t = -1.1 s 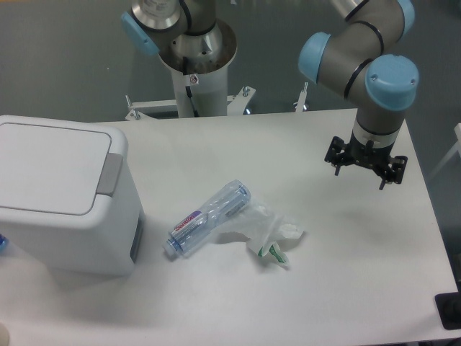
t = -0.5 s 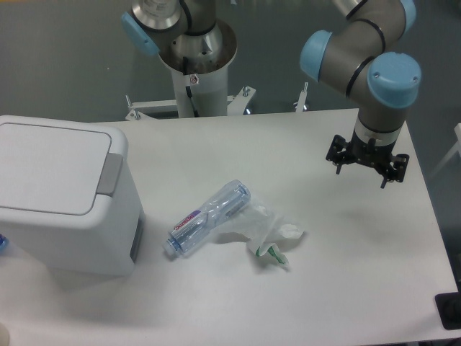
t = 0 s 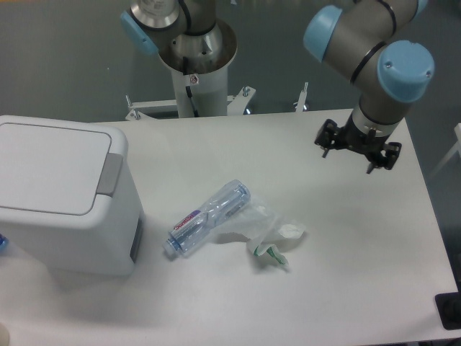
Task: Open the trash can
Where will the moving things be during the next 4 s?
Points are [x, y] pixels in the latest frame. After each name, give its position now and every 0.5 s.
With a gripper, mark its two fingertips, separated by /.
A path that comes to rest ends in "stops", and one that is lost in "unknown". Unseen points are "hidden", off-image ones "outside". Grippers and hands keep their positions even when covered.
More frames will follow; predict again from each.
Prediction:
gripper: [371, 167]/[330, 153] [323, 168]/[277, 157] [248, 179]/[198, 167] [190, 183]/[138, 168] [164, 190]/[113, 173] [165, 191]/[115, 175] [165, 191]/[115, 174] [273, 197]/[220, 191] [361, 202]/[310, 198]

